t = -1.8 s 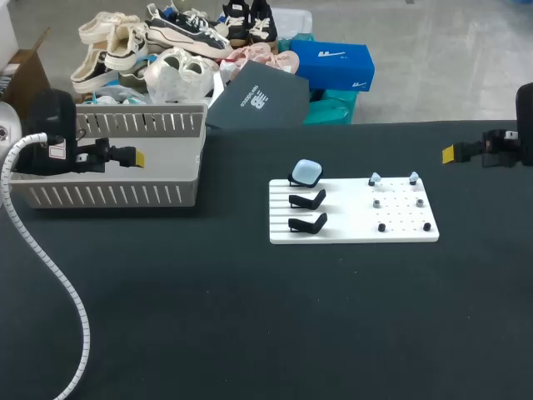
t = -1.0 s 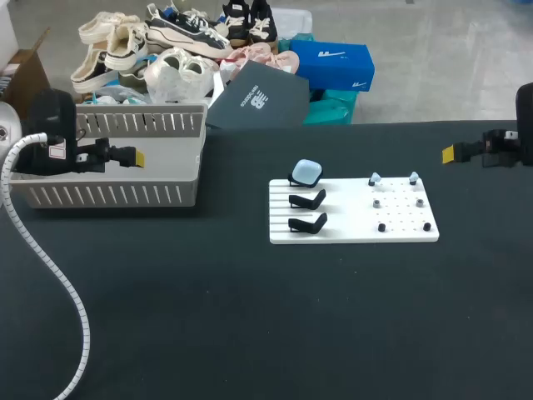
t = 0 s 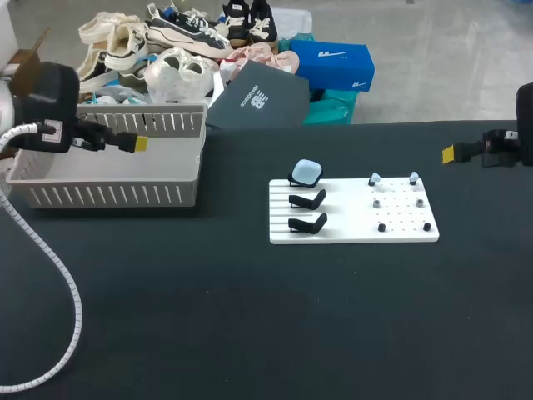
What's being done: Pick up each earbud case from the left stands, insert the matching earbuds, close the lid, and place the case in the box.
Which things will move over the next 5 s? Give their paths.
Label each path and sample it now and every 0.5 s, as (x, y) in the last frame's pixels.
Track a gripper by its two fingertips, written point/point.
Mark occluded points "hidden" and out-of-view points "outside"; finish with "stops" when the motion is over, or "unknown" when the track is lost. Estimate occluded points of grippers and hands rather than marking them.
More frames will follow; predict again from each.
robot's left gripper: (111, 136)/(145, 145) (132, 104)/(151, 130) (158, 97)/(162, 128) (196, 115)/(196, 143) (234, 127)/(233, 153) (260, 135)/(261, 161) (272, 146)/(274, 166) (281, 153)/(282, 166) (286, 162)/(286, 175) (293, 167)/(293, 179) (298, 168)/(299, 180)

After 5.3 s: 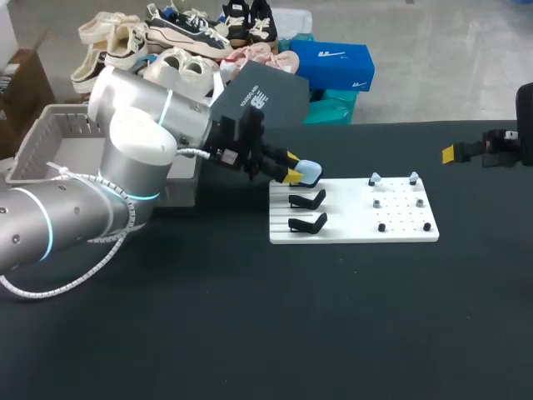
light blue earbud case: (306, 173) (306, 173) (306, 172) (302, 162) (294, 152) (291, 156) (287, 160) (286, 162) (296, 166) (305, 169) (311, 171)
robot's left gripper: (300, 167)/(301, 179) (301, 168)/(302, 180) (302, 170)/(303, 179) (299, 164)/(300, 172) (290, 148)/(289, 157) (286, 160)/(285, 169) (282, 160)/(282, 170) (281, 160)/(282, 170) (291, 166)/(291, 176) (304, 166)/(303, 176) (310, 168)/(310, 178)
robot's right gripper: (447, 159)/(483, 162) (447, 159)/(483, 162) (447, 159)/(483, 162) (447, 159)/(483, 162) (447, 159)/(483, 162) (447, 159)/(483, 162) (447, 159)/(483, 162) (447, 159)/(483, 162) (447, 159)/(483, 162) (444, 162)/(480, 163) (422, 168)/(457, 162)

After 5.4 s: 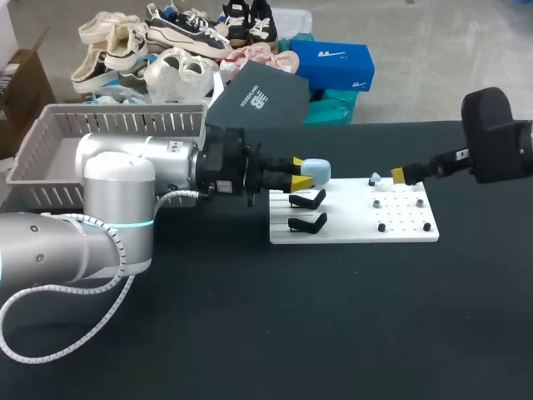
robot's right gripper: (399, 177)/(434, 166) (381, 186)/(416, 172) (362, 190)/(397, 173) (336, 188)/(371, 168) (325, 185)/(360, 165) (321, 183)/(357, 164) (324, 179)/(361, 162) (324, 179)/(361, 162) (323, 171)/(361, 155) (352, 150)/(391, 132) (370, 158)/(411, 139)

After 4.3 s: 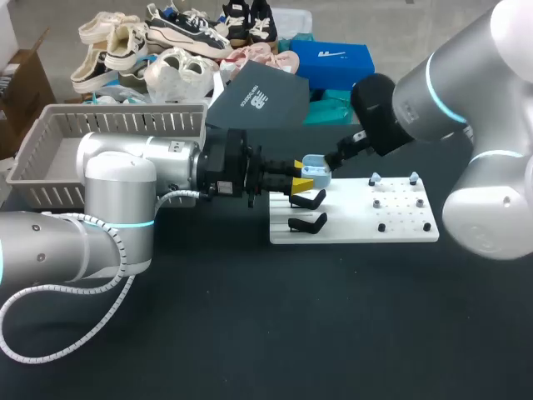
robot's right gripper: (327, 168)/(365, 151) (361, 152)/(401, 133) (385, 167)/(427, 147) (401, 178)/(430, 164) (405, 182)/(428, 171) (406, 182)/(425, 172) (408, 182)/(425, 174) (410, 182)/(425, 174) (411, 182)/(424, 176) (415, 180)/(421, 177) (418, 156)/(425, 153)

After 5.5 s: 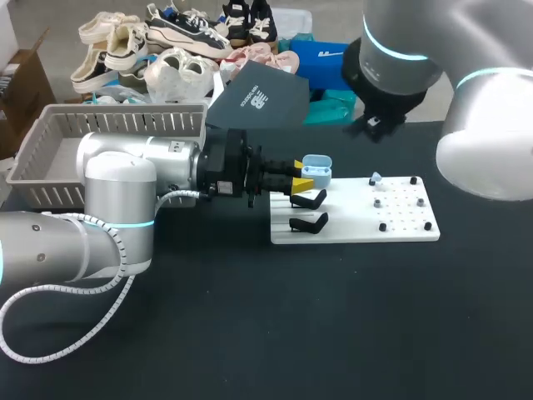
light blue earbud: hidden hidden hidden hidden (348, 152) (352, 150) (358, 144) (349, 153) (335, 161) (332, 160) (329, 159)
robot's right gripper: (380, 137)/(387, 132) (350, 160)/(356, 155) (337, 160)/(343, 156) (344, 151)/(351, 147) (347, 153)/(356, 151) (349, 154)/(358, 152) (353, 142)/(361, 141) (356, 153)/(364, 155) (333, 162)/(342, 163) (331, 159)/(339, 160) (328, 160)/(336, 162)

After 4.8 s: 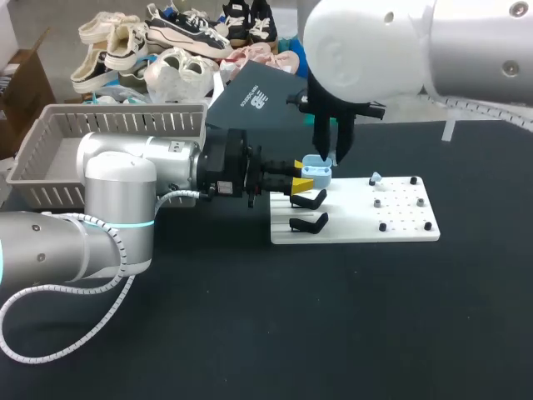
light blue earbud: (332, 158) (327, 161) (323, 164) (322, 164) (322, 165) stops
robot's right gripper: (330, 159)/(339, 160) (322, 158)/(331, 160) (320, 162)/(328, 164) (321, 163)/(329, 165) (321, 164)/(329, 166) (322, 165)/(330, 167) (318, 167)/(332, 170) (321, 144)/(342, 151) (352, 135)/(382, 145) (370, 145)/(405, 155) (369, 164)/(398, 171)

